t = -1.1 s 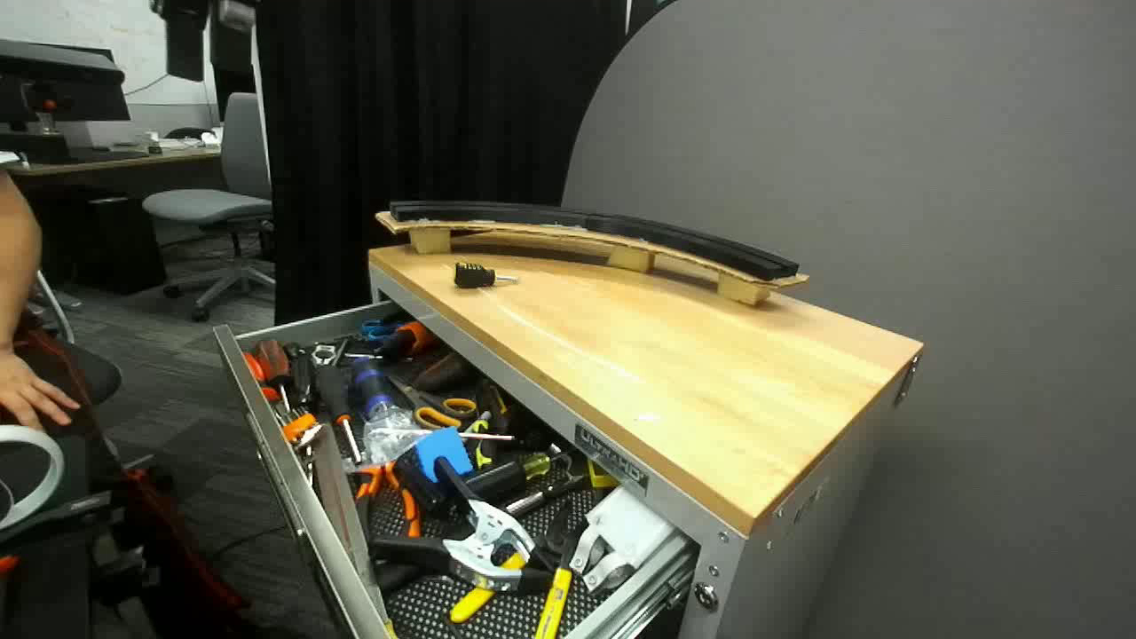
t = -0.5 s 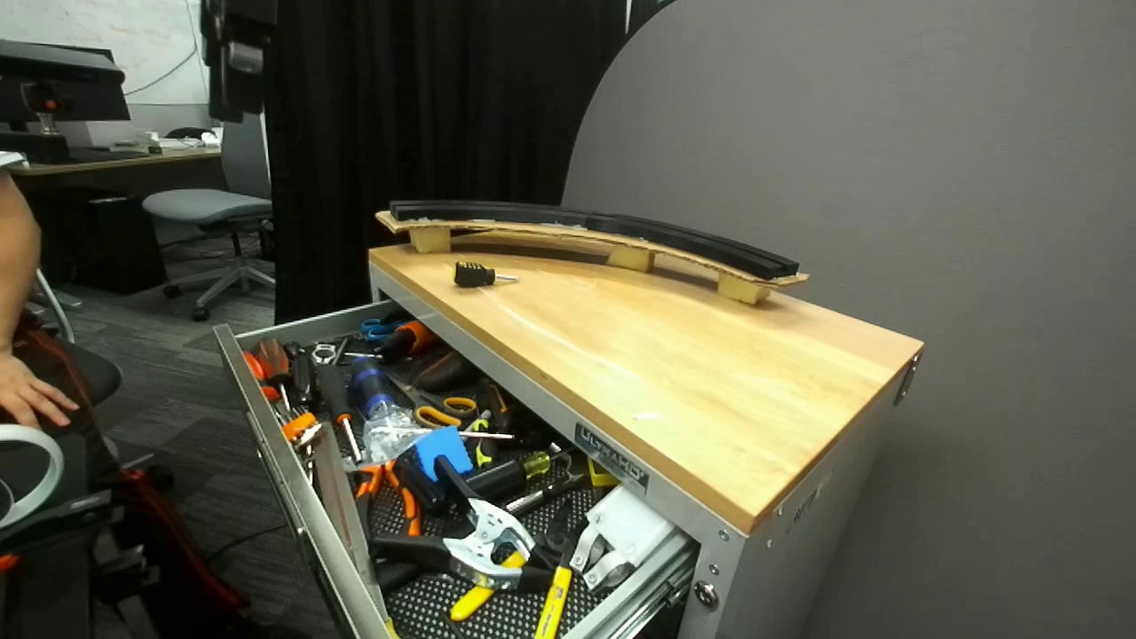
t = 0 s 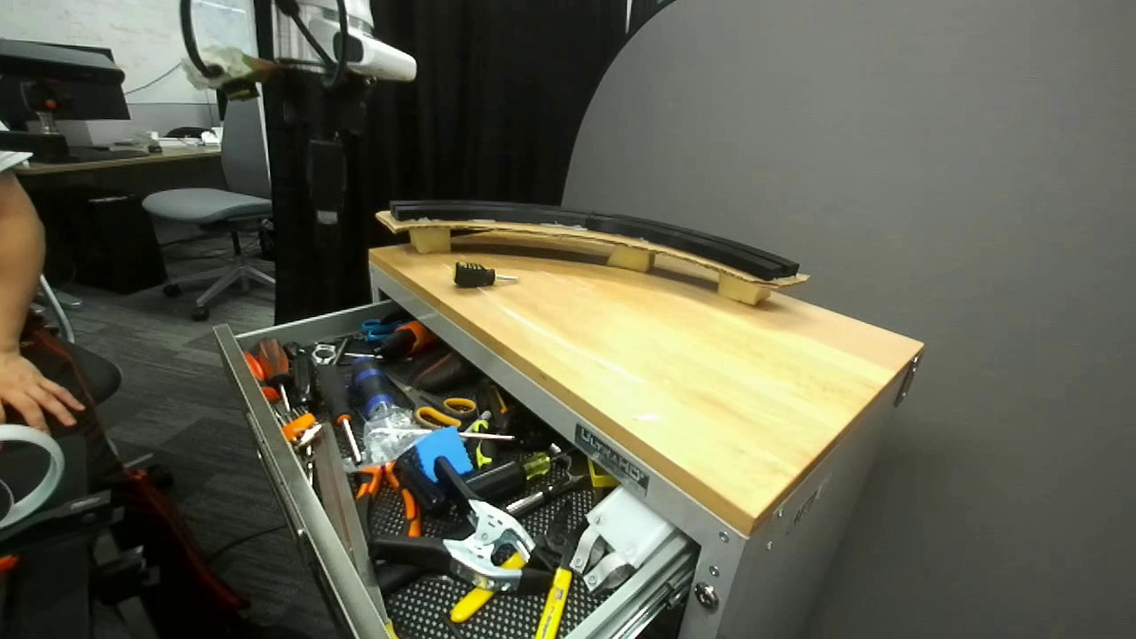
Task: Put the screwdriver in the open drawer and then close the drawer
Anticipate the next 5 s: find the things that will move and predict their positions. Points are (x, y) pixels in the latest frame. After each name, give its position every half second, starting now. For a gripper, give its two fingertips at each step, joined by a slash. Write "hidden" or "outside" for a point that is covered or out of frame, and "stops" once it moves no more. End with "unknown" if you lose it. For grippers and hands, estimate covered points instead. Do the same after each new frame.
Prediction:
stubby black-handled screwdriver: (481, 277) (481, 277) (481, 277) (481, 278) (481, 280) (469, 287) (421, 319) (376, 351) hidden hidden hidden
gripper: (332, 247)/(332, 233) (397, 273)/(397, 251) (449, 274)/(445, 254) (464, 273)/(460, 261) (469, 277)/(468, 272) (457, 284)/(456, 280) (407, 315)/(410, 310) (355, 353)/(357, 331) (250, 459)/(255, 410) (200, 523)/(217, 472) (265, 484)/(269, 471)

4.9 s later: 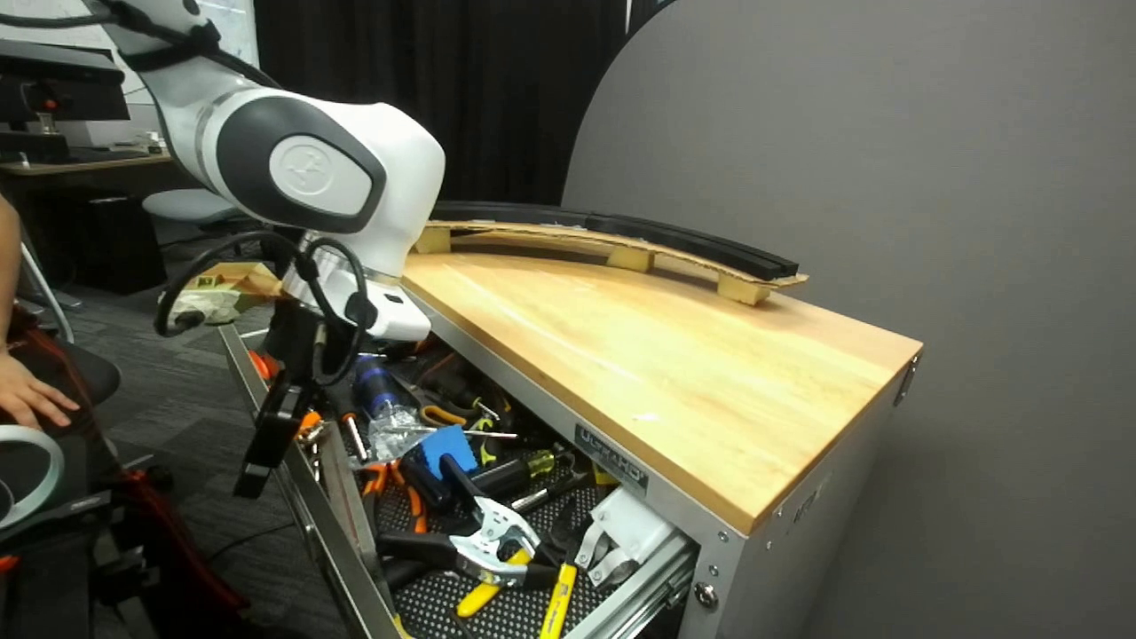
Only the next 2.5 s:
metal tool drawer: (447, 477) (487, 468) (524, 458) (546, 449) stops
gripper: (246, 499)/(253, 477) (340, 442)/(340, 442) (413, 412)/(413, 411) (447, 398)/(447, 397) (451, 404)/(451, 404) (433, 383)/(431, 372)

